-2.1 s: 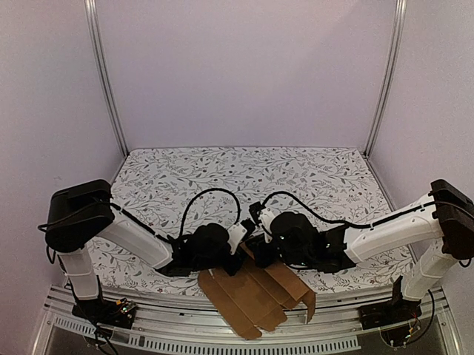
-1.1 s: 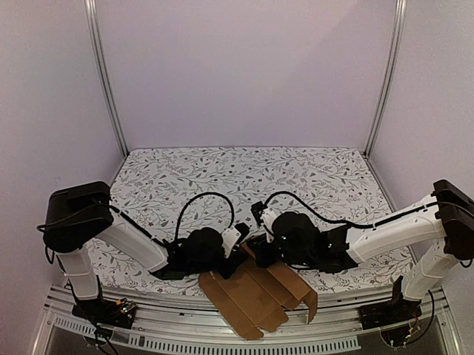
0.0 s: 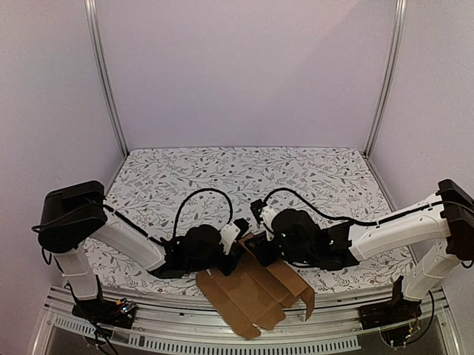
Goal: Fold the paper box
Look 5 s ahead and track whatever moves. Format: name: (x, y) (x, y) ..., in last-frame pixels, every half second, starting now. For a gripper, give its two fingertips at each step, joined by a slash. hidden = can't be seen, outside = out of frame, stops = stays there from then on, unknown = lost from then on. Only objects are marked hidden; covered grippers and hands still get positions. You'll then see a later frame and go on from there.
brown cardboard box: (256, 283) (251, 262) (248, 258) (246, 257) (246, 258) (248, 255) (251, 251) (252, 251) (251, 246) (252, 233) (250, 231)
robot's left gripper: (244, 248)/(245, 249) (225, 234)/(226, 235) (216, 233)/(217, 233) (215, 236)/(216, 236) (216, 238)/(217, 238) (218, 240)/(219, 240) (225, 239)/(226, 239) (227, 238)/(228, 238) (222, 234)/(222, 234) (221, 225)/(222, 225) (217, 228)/(218, 227)
robot's right gripper: (246, 243)/(252, 239) (274, 218)/(286, 212) (293, 220)/(293, 220) (288, 232)/(288, 232) (280, 240)/(280, 240) (275, 232)/(275, 232) (271, 218)/(271, 218) (270, 221)/(271, 221) (291, 218)/(291, 218) (296, 228)/(296, 228) (298, 220)/(298, 219)

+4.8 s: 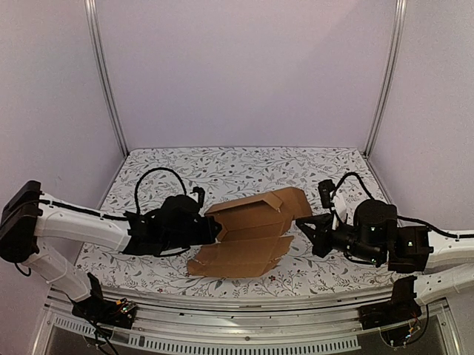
brown cardboard box: (250, 231) (250, 231) (250, 231) (251, 229) (248, 225) (246, 222) (245, 222) (245, 223) (249, 222) (249, 224) (242, 230)
robot's left gripper: (218, 226)/(219, 226) (217, 227)/(218, 227) (221, 230)/(221, 230) (231, 232)/(232, 232) (233, 230)/(234, 230) (229, 225)/(230, 225) (230, 227)/(231, 226) (231, 228)/(232, 228) (234, 222)/(234, 222) (224, 213)/(225, 213) (214, 210)/(214, 210)
robot's right gripper: (297, 222)/(297, 221) (297, 219)/(297, 219) (310, 210)/(311, 210) (314, 208)/(314, 208) (309, 217)/(309, 217) (299, 231)/(299, 231) (284, 213)/(284, 213) (273, 216)/(273, 216) (286, 215)/(286, 215) (314, 235)/(318, 225) (330, 237)/(337, 221)

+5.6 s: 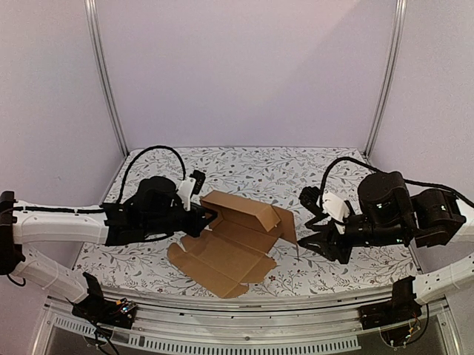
brown cardboard box: (233, 239) (230, 239) (225, 235) (220, 231) (219, 229) (220, 229) (217, 229) (216, 226) (216, 226) (220, 234) (231, 251)
robot's left gripper: (214, 213)/(215, 213) (212, 212)/(213, 212) (208, 211)/(209, 211) (199, 209)/(200, 209) (197, 208)/(198, 208) (195, 211)/(195, 211) (191, 213)/(191, 213) (189, 214)/(189, 214) (187, 214)/(195, 213) (182, 218)/(204, 219) (170, 214)/(195, 218)
robot's right gripper: (299, 243)/(306, 227) (281, 245)/(287, 229) (269, 243)/(275, 228) (256, 238)/(266, 225) (250, 223)/(262, 213) (247, 208)/(261, 200) (247, 210)/(257, 205) (248, 201)/(250, 201) (248, 199)/(249, 199) (246, 200)/(247, 199) (249, 219)/(250, 218)

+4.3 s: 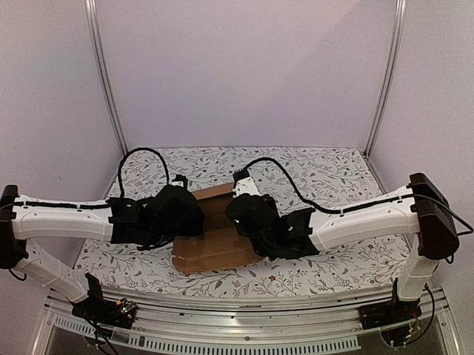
brown cardboard box: (216, 228) (227, 245) (231, 258) (231, 264) (233, 270) (231, 270) stops
robot's left gripper: (185, 216)/(203, 216) (171, 218)/(197, 220) (177, 211)/(200, 217) (201, 210)/(218, 214) (228, 210)/(228, 210) (240, 213)/(240, 213) (239, 224)/(239, 224) stops
robot's right gripper: (247, 199)/(248, 199) (249, 214)/(250, 214) (242, 223)/(243, 223) (239, 229)/(239, 228) (240, 233)/(241, 233) (238, 232)/(239, 231) (238, 233)/(239, 233) (236, 236)/(242, 230) (234, 232)/(239, 227) (233, 230)/(236, 227) (234, 234)/(236, 232)

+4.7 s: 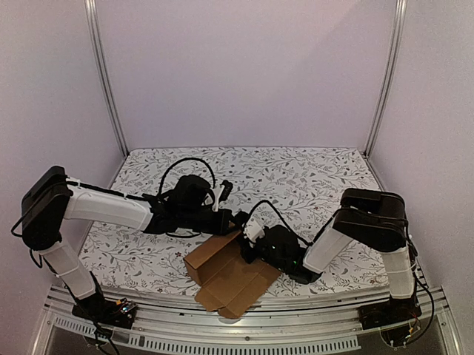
robot's left gripper: (239, 225)/(239, 225) (239, 225)/(239, 225) (239, 225)/(239, 225) (239, 225)/(239, 225) (238, 224)/(238, 224) (233, 214)/(233, 214) (208, 211)/(216, 213) (199, 218)/(213, 221) (205, 232)/(221, 236) (205, 233)/(216, 236) (207, 232)/(213, 233)
robot's right gripper: (233, 232)/(237, 228) (235, 233)/(235, 232) (233, 234)/(237, 230) (233, 233)/(237, 230) (237, 238)/(251, 224) (255, 238)/(280, 219) (280, 254)/(305, 246) (275, 274)/(295, 277) (272, 275)/(287, 282) (266, 275)/(279, 282) (261, 273)/(273, 279)

